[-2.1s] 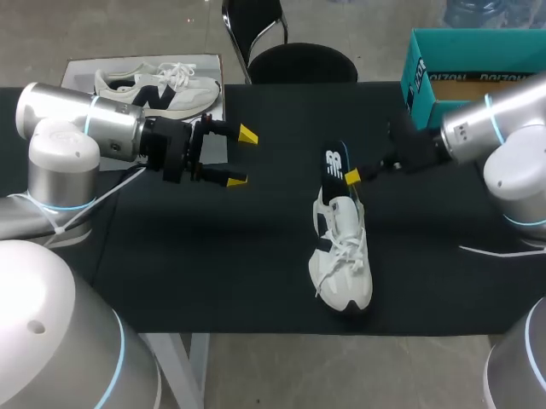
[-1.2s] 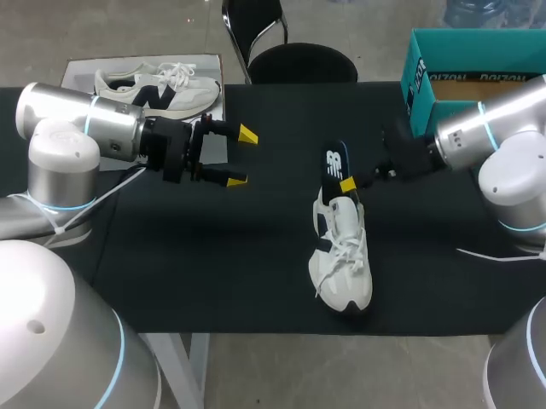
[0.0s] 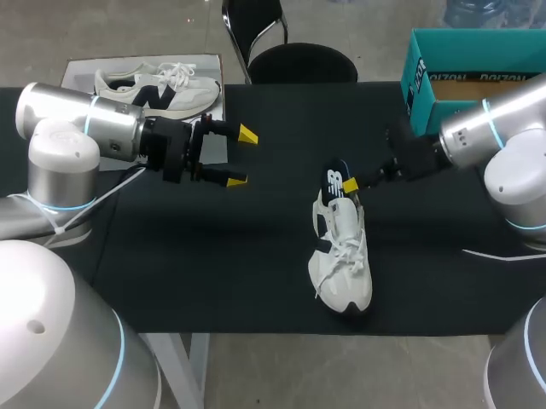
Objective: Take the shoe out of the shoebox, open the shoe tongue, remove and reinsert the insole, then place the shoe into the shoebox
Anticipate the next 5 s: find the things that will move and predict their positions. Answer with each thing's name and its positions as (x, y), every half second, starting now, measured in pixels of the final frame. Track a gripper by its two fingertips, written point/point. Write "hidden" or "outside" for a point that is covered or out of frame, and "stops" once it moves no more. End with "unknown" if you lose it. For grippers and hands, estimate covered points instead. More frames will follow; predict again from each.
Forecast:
black insole with white logo: (338, 223) (338, 225) (339, 232) (339, 236) stops
robot's right gripper: (344, 190)/(351, 188) (348, 186)/(348, 186) (347, 198)/(348, 198) (345, 216)/(345, 216) (348, 193)/(360, 190) (351, 172)/(377, 171) (350, 170)/(384, 165) (339, 176)/(381, 174) (331, 188)/(352, 188) (334, 198)/(334, 198) (344, 195)/(345, 195)

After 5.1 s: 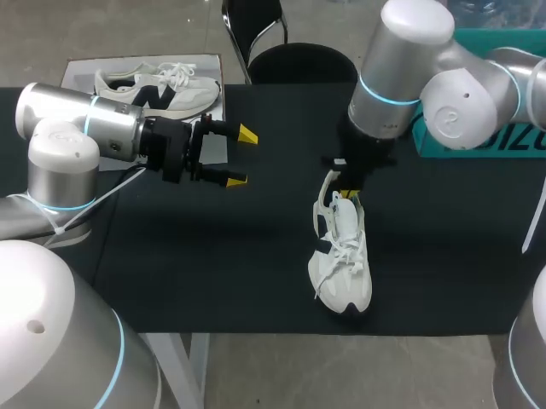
robot's right gripper: (344, 196)/(344, 196) (339, 205)/(340, 205) (349, 190)/(349, 190) (346, 195)/(346, 195) (343, 192)/(343, 192) (342, 205)/(342, 205) (338, 217)/(340, 216) (331, 218)/(338, 217) (332, 220)/(332, 220) (332, 214)/(332, 214) (332, 216)/(334, 215)

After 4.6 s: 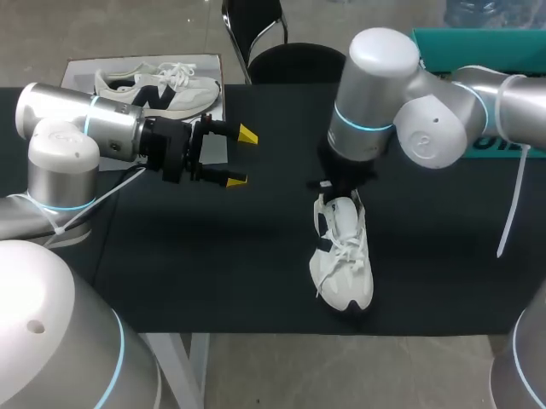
robot's right gripper: (332, 213)/(332, 213) (330, 217)/(337, 216) (317, 221)/(353, 214) (320, 202)/(359, 194) (322, 195)/(362, 185) (321, 206)/(364, 195) (338, 220)/(353, 217) (346, 218)/(346, 218) (349, 213)/(349, 213) (348, 192)/(348, 192) (348, 175)/(348, 175)

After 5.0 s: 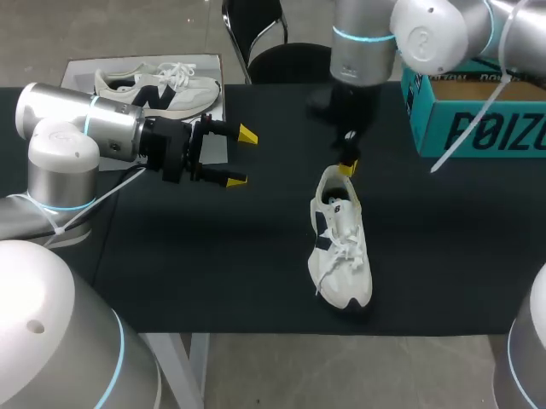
white sneaker: (340, 240) (340, 240) (340, 240) (340, 240) (340, 240) (340, 240) (340, 240) (341, 239) (347, 222) (360, 173) (405, 120)
robot's right gripper: (348, 175)/(348, 175) (339, 170)/(352, 161) (335, 173)/(346, 150) (336, 187)/(337, 152) (339, 186)/(339, 153) (339, 186)/(338, 156) (336, 191)/(336, 162) (335, 184)/(335, 174) (337, 167)/(337, 164) (370, 117)/(371, 114) (454, 67)/(458, 65)

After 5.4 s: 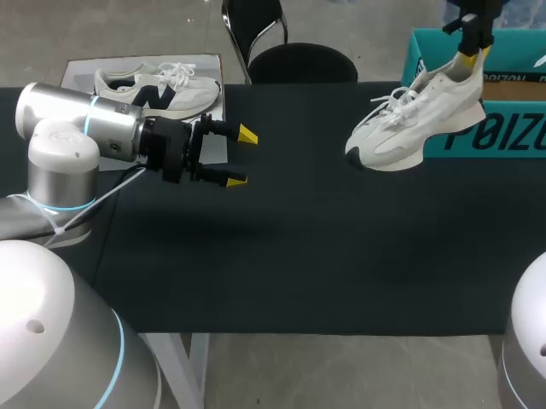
white sneaker: (419, 118) (424, 114) (440, 99) (466, 77) (491, 66) (504, 65) (512, 64) (517, 67) (509, 89) (501, 108) (496, 116)
robot's right gripper: (471, 67)/(474, 65) (472, 67)/(475, 65) (495, 58)/(499, 56) (526, 41)/(530, 40) outside outside outside outside outside outside outside

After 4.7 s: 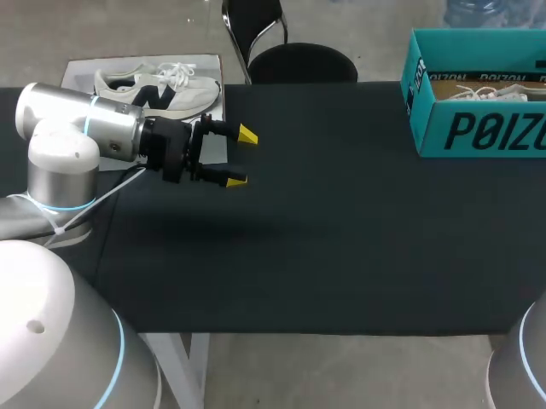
robot's left gripper: (256, 144)/(247, 179) (256, 144)/(247, 179) (256, 144)/(247, 179) (256, 144)/(247, 179) (256, 144)/(247, 179) (256, 144)/(247, 179) (256, 144)/(247, 179) (237, 90)/(226, 128) (191, 62)/(181, 107) (181, 68)/(170, 111) (181, 38)/(180, 83)
robot's right gripper: outside outside (544, 104)/outside (544, 74)/outside (525, 57)/outside (471, 64)/(516, 62) (468, 73)/(515, 69) stops

